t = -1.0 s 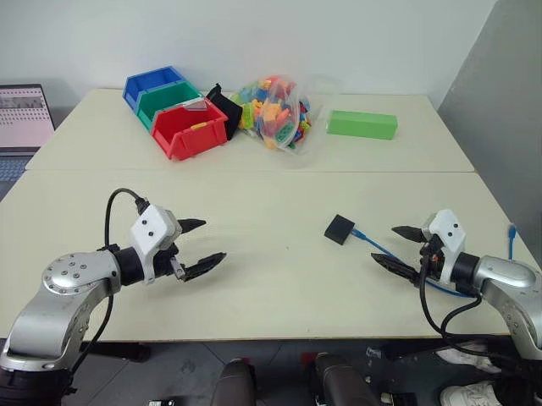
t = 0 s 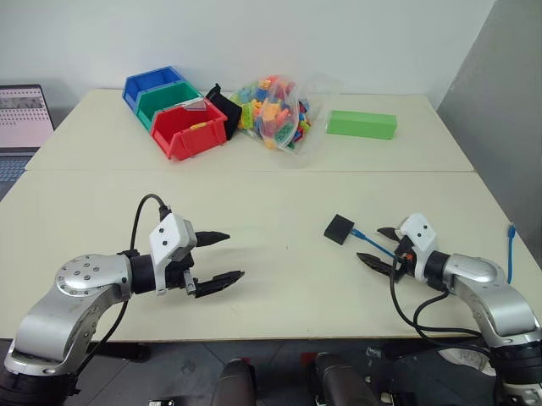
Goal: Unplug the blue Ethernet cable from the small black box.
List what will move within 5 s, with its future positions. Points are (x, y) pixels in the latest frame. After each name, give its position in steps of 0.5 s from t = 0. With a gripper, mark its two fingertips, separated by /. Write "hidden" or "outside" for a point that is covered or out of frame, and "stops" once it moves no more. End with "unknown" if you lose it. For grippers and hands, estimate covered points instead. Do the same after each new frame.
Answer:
small black box: (340, 229) (338, 227) (335, 225) (308, 215) (287, 227) (266, 239) (262, 246) (260, 255) (259, 261) stops
blue Ethernet cable: (445, 279) (444, 277) (443, 275) (421, 258) (403, 254) (384, 250) (383, 251) (383, 252) (383, 255) stops
left gripper: (230, 237)/(245, 272) (242, 237)/(255, 272) (244, 240)/(256, 271) (255, 237)/(266, 260) (262, 237)/(269, 254) (269, 238)/(273, 248) (268, 246)/(270, 256) (267, 256)/(268, 266) (267, 263)/(268, 272) stops
right gripper: (376, 229)/(356, 253) (362, 225)/(349, 240) (353, 224)/(348, 230) (325, 210)/(323, 216) (303, 216)/(303, 223) (281, 222)/(283, 230) (282, 228)/(282, 243) (285, 237)/(283, 260) (284, 240)/(280, 262) (281, 244)/(277, 262) (280, 252)/(276, 261)

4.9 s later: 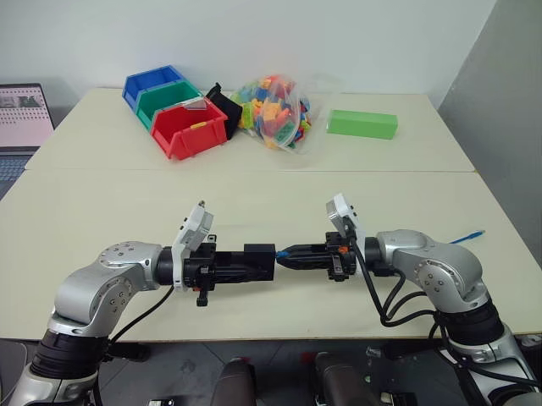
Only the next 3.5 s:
small black box: (259, 262) (259, 268) (249, 254) (239, 240) (207, 193) (179, 195) (174, 199) (174, 199)
blue Ethernet cable: (382, 256) (383, 258) (393, 252) (402, 247) stops
left gripper: (267, 264)/(268, 273) (265, 270)/(266, 279) (254, 255)/(257, 263) (244, 239)/(247, 247) (208, 192)/(214, 199) (178, 193)/(188, 199) (162, 203)/(192, 211) (147, 221)/(173, 238)
right gripper: (279, 251)/(276, 260) (282, 257)/(278, 266) (315, 220)/(310, 227) (347, 183)/(342, 187) (330, 170)/(314, 184) (292, 181)/(279, 207) (284, 189)/(273, 217) (325, 200)/(311, 224)

